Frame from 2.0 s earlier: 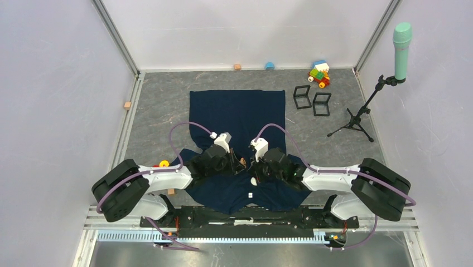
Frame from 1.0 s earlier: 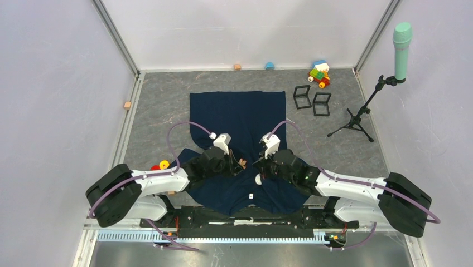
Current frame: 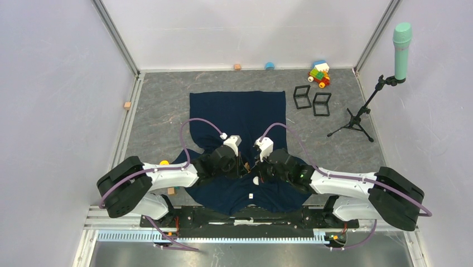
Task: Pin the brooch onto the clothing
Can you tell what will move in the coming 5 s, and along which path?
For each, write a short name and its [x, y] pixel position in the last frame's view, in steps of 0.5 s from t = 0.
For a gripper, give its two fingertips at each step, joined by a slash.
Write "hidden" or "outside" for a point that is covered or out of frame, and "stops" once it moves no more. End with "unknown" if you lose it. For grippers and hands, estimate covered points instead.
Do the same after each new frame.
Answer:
orange leaf brooch: [247, 167] [247, 167] [245, 167] [244, 168] [245, 165] [245, 163] [246, 166] [247, 171] [250, 178] stops
navy T-shirt: [240, 154] [240, 154] [240, 155] [240, 155] [240, 156] [240, 156] [242, 159] [244, 163] [248, 167] stops
round badge: [256, 180] [256, 181] [256, 182] [256, 184] [257, 186] [257, 185] [256, 186] [256, 191] [256, 196] stops
robot's left gripper: [247, 171]/[247, 171] [247, 170]/[247, 170] [246, 171]/[247, 171] [246, 171]/[247, 171] [247, 170]/[247, 170] [247, 168]/[247, 168] [248, 171]/[248, 171] [248, 175]/[248, 175] [250, 185]/[250, 185] stops
robot's right gripper: [251, 170]/[251, 170] [251, 173]/[251, 173] [249, 175]/[249, 175] [248, 177]/[248, 177] [248, 179]/[249, 179] [250, 175]/[262, 165] [262, 165]/[276, 156] [261, 180]/[266, 164] [257, 186]/[257, 172] [255, 185]/[254, 176] [254, 183]/[253, 177]

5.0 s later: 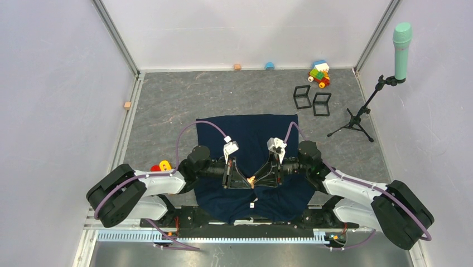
orange leaf brooch: [251, 180] [250, 178] [249, 177] [247, 179] [247, 187] [246, 188] [247, 188] [248, 183] [249, 168] [245, 155] [245, 153]
navy T-shirt: [249, 170] [249, 170] [249, 170] [249, 170] [250, 170] [250, 170] [250, 169] [250, 164] [247, 153] [245, 145] [245, 143]
round badge: [256, 198] [256, 198] [255, 198] [255, 199] [255, 199] [255, 199] [255, 198] [258, 193] [263, 181] [264, 169] [264, 168]
robot's left gripper: [252, 186]/[252, 186] [251, 185]/[251, 185] [250, 182]/[250, 182] [243, 178]/[248, 183] [215, 148]/[230, 147] [189, 131]/[207, 125] [193, 125]/[205, 121] [200, 119]/[200, 119] [188, 83]/[188, 83] [183, 86]/[195, 79] [178, 92]/[194, 84]
robot's right gripper: [254, 183]/[253, 177] [252, 179]/[252, 175] [252, 175]/[253, 172] [254, 174]/[257, 164] [270, 142]/[282, 135] [289, 128]/[304, 125] [291, 122]/[300, 120] [290, 114]/[290, 114] [281, 81]/[281, 81] [277, 77]/[287, 77] [281, 70]/[296, 67]

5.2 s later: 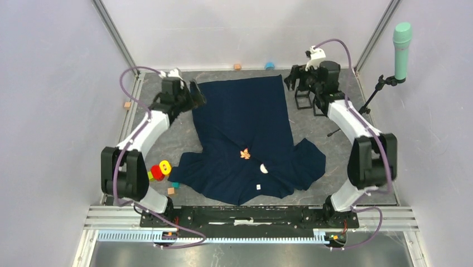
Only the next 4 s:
orange leaf brooch: [245, 153] [245, 153] [246, 154] [255, 154] [261, 152] stops
round badge: [264, 168] [264, 168] [266, 167] [276, 163] stops
robot's left gripper: [187, 105]/[204, 98] [192, 157]/[211, 152] [194, 160]/[209, 150] [186, 162]/[199, 149] [179, 166]/[193, 153] [209, 154]/[227, 149] [232, 181]/[247, 184] stops
robot's right gripper: [286, 80]/[301, 77] [305, 138]/[325, 139] [311, 156]/[325, 157] [326, 154]/[327, 155] [323, 152]/[338, 156] [291, 134]/[307, 132] [249, 126]/[261, 121] [243, 129]/[254, 124] [242, 126]/[255, 120]

